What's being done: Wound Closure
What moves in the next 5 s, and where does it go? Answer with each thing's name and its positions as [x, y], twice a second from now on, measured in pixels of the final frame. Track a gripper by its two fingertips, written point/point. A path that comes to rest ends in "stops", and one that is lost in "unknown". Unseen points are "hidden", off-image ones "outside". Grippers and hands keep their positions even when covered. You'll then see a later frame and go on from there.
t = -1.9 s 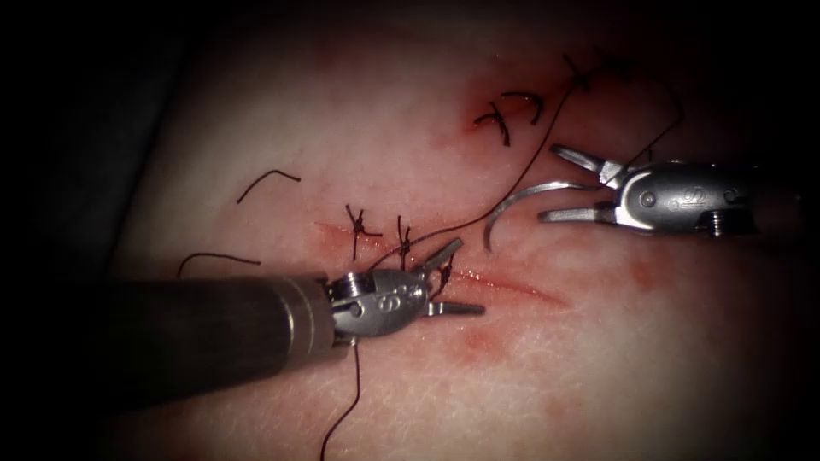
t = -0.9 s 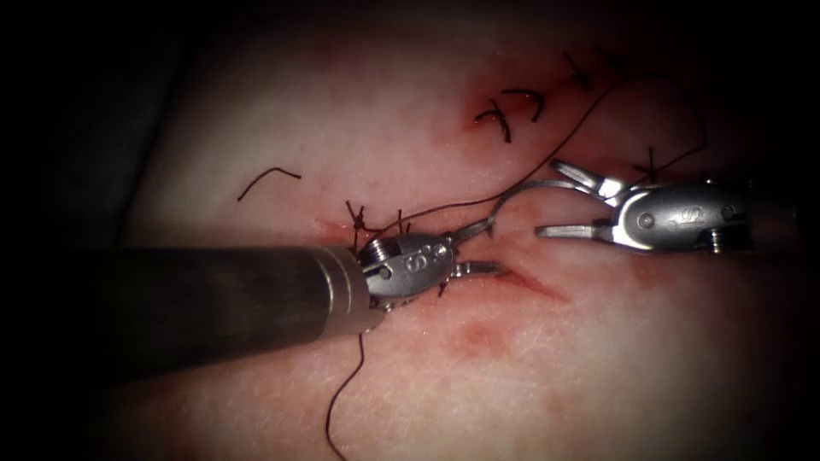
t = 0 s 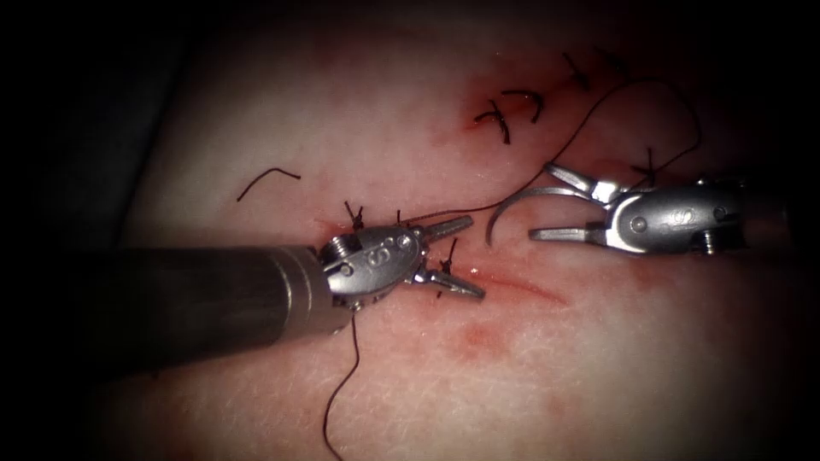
curved suture needle: [528, 201] [538, 215] [538, 212] [516, 186] [483, 166] [474, 182] [470, 206] [469, 215] [467, 217] [468, 220] [477, 218]
black suture thread: [495, 205] [485, 219] [480, 213] [474, 189] [456, 186] [448, 197] [443, 210] [437, 214] [438, 212] [444, 195] [449, 184]
left gripper: [471, 222]/[484, 296] [498, 225]/[504, 260] [502, 212]/[505, 224] [477, 191]/[479, 203] [461, 193]/[458, 205] [457, 212]/[453, 223] [457, 234]/[452, 246] [457, 240]/[450, 251] [462, 225]/[432, 250] [460, 210]/[440, 288] [462, 217]/[455, 326]
right gripper: [546, 166]/[530, 234] [541, 172]/[527, 241] [540, 176]/[527, 242] [542, 178]/[526, 242] [538, 178]/[519, 254] [520, 165]/[497, 244] [500, 149]/[470, 228] [463, 170]/[450, 210] [457, 173]/[450, 201] [457, 179]/[451, 202] [463, 183]/[458, 202]

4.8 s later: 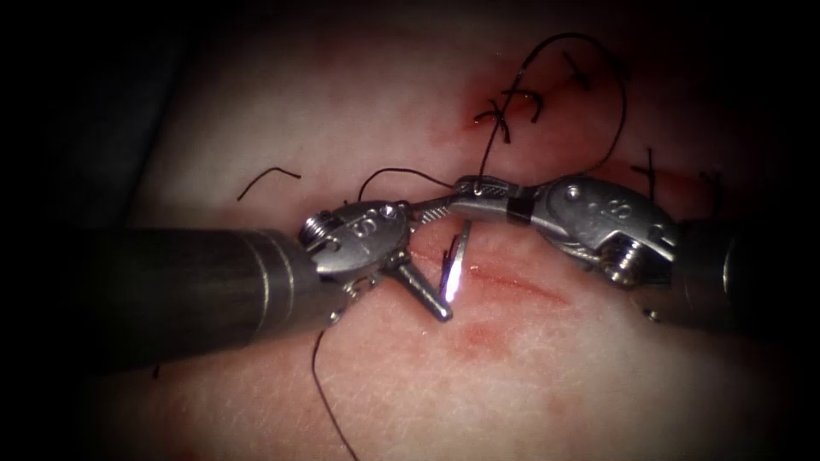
curved suture needle: [469, 222] [488, 213] [507, 205] [522, 199] [517, 201] [500, 232] [477, 287] [471, 310] [466, 305] [452, 299] [454, 304]
black suture thread: [448, 183] [450, 185] [451, 188] [449, 191] [432, 199] [426, 230] [437, 281] [448, 305] [446, 298] [438, 298] [438, 311]
left gripper: [457, 201]/[450, 318] [469, 241]/[463, 340] [481, 281]/[476, 361] [490, 314]/[487, 382] [489, 324]/[485, 396] [465, 335]/[461, 412] [424, 341]/[421, 424] [406, 339]/[404, 424] [409, 337]/[407, 422] stops
right gripper: [456, 184]/[451, 204] [474, 181]/[468, 200] [492, 178]/[486, 197] [505, 175]/[498, 194] [500, 172]/[492, 192] [489, 194]/[481, 213] [476, 243]/[469, 258] [469, 267]/[464, 280] [466, 263]/[459, 276] [456, 260]/[447, 276] [461, 266]/[451, 283]

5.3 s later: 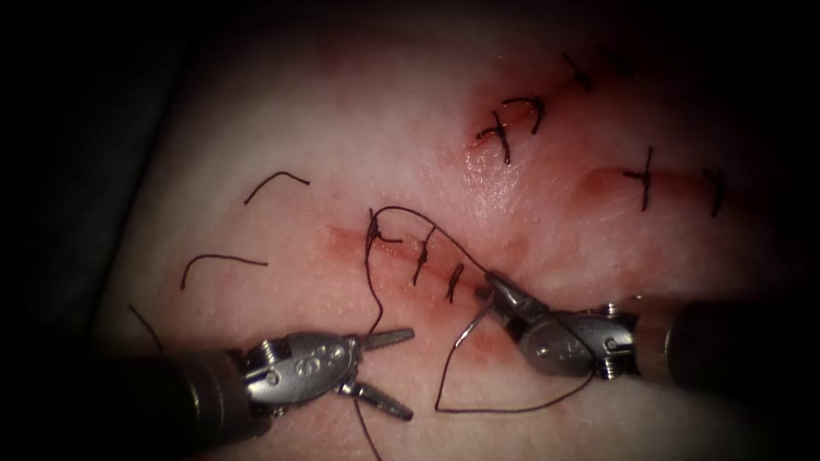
curved suture needle: [479, 315] [479, 300] [471, 294] [465, 290] [464, 287] [470, 278] [459, 283] [449, 289] [476, 274] [510, 243] [500, 224]
black suture thread: [452, 321] [448, 292] [442, 282] [442, 278] [442, 273] [444, 280] [438, 271] [431, 302] [445, 267] [453, 247] [452, 225]
left gripper: [413, 333]/[411, 416] [438, 323]/[438, 403] [427, 313]/[425, 389] [427, 313]/[425, 386] [428, 317]/[426, 390] [425, 321]/[424, 394] [422, 325]/[421, 397] [425, 326]/[422, 399] [448, 323]/[446, 396] [480, 313]/[479, 382] [460, 318]/[458, 383]
right gripper: [488, 274]/[478, 291] [487, 261]/[477, 279] [478, 259]/[466, 278] [476, 255]/[463, 274] [476, 251]/[464, 270] [492, 256]/[471, 308] [472, 233]/[457, 285] [455, 237]/[447, 260] [473, 230]/[463, 251] [491, 214]/[484, 236] [483, 200]/[476, 222]

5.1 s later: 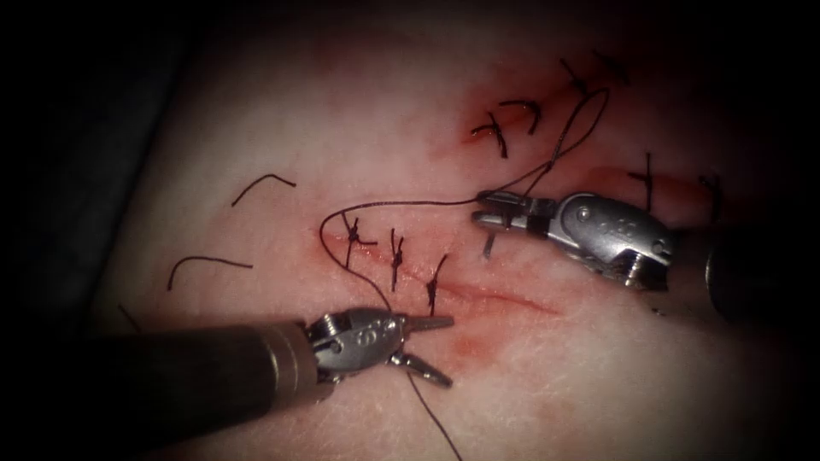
curved suture needle: [496, 222] [489, 222] [492, 226] [471, 235] [469, 209] [473, 202] stops
black suture thread: [451, 220] [443, 214] [448, 220] [458, 198] [453, 176] [450, 170] [449, 169] [450, 169] [448, 170] [447, 170] [440, 173]
left gripper: [454, 320]/[451, 384] [451, 320]/[448, 385] [448, 320]/[445, 384] [447, 316]/[445, 379] [443, 319]/[440, 383] [438, 322]/[436, 386] [437, 320]/[435, 385] [437, 316]/[436, 384] [433, 320]/[432, 388] [428, 319]/[427, 387] [424, 320]/[423, 388]
right gripper: [480, 197]/[473, 219] [464, 207]/[456, 228] [470, 223]/[461, 242] [454, 258]/[446, 275] [471, 232]/[470, 265] [488, 221]/[474, 261] [497, 211]/[467, 253] [495, 192]/[470, 222] [495, 169]/[483, 185] [500, 148]/[462, 185] [480, 189]/[443, 218]

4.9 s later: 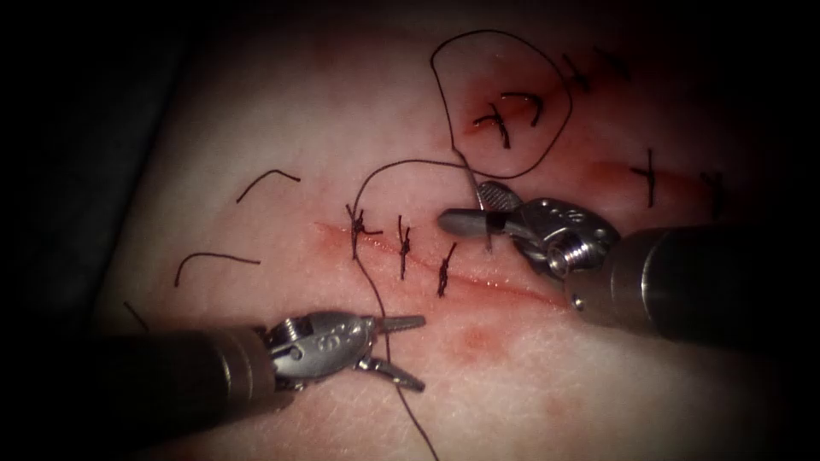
curved suture needle: [479, 200] [475, 200] [497, 131] [484, 242] [463, 257] [463, 259] [471, 270] [471, 275] [461, 251] stops
black suture thread: [445, 173] [423, 173] [430, 152] [443, 174] [455, 196] [455, 196] [463, 199] [461, 199] [455, 190] stops
left gripper: [424, 320]/[423, 388] [423, 321]/[422, 388] [420, 320]/[419, 387] [405, 316]/[404, 385] [438, 303]/[443, 393] [445, 282]/[463, 361] [446, 311]/[450, 325] [441, 318]/[446, 334] [432, 289]/[439, 303] [424, 286]/[433, 305] [421, 282]/[431, 302]
right gripper: [480, 187]/[438, 220] [479, 197]/[460, 211] [497, 136]/[479, 146] [489, 234]/[471, 254] [533, 222]/[519, 246] [532, 247]/[520, 274] [529, 251]/[515, 277] [507, 251]/[479, 279] [488, 236]/[437, 271] [480, 192]/[418, 227] [485, 194]/[420, 227]

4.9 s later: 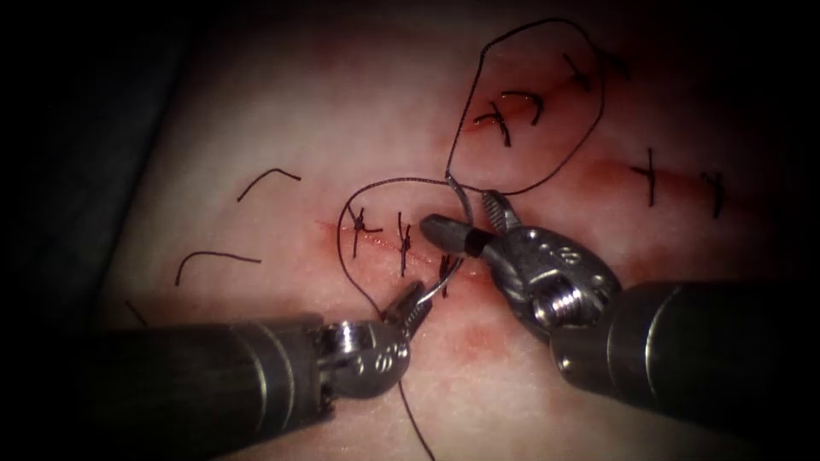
curved suture needle: [456, 248] [457, 247] [455, 245] [502, 230] [541, 232] [532, 236] [488, 248] [484, 252] [482, 247] [480, 257] [480, 279]
black suture thread: [455, 183] [452, 187] [447, 186] [462, 181] [452, 198] [433, 220] [411, 243] [418, 248] [415, 247] [414, 259] [414, 280]
left gripper: [422, 283]/[432, 302] [420, 279]/[429, 300] [424, 279]/[433, 301] [396, 284]/[436, 372] [437, 329]/[469, 422] [487, 359]/[497, 408] [473, 305]/[483, 339] [474, 312]/[482, 343] [471, 314]/[479, 344] [463, 319]/[468, 347] [451, 325]/[453, 350]
right gripper: [486, 192]/[422, 225] [480, 201]/[415, 234] [465, 196]/[442, 209] [504, 171]/[486, 186] [532, 181]/[521, 200] [523, 197]/[516, 219] [479, 191]/[471, 216] [480, 187]/[471, 207] [474, 181]/[466, 203] [471, 196]/[463, 217] [469, 226]/[463, 244]

